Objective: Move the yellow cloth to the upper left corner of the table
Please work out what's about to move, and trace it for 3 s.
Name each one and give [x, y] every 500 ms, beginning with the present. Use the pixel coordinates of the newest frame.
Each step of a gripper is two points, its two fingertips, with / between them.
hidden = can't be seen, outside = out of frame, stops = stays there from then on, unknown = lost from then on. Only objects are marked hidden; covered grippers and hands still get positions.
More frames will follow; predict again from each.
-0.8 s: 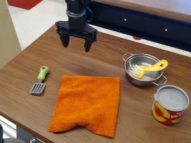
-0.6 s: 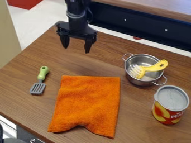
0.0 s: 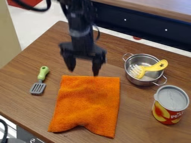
orange cloth: [87, 104] [87, 103] [86, 98] [85, 94] [85, 81] [84, 69] [84, 69]
black robot gripper: [71, 71]/[95, 76] [89, 96]/[102, 100] [89, 95]/[97, 98] [89, 95]/[93, 96] [88, 83]/[91, 83] [87, 71]/[90, 71] [87, 70]/[90, 71]

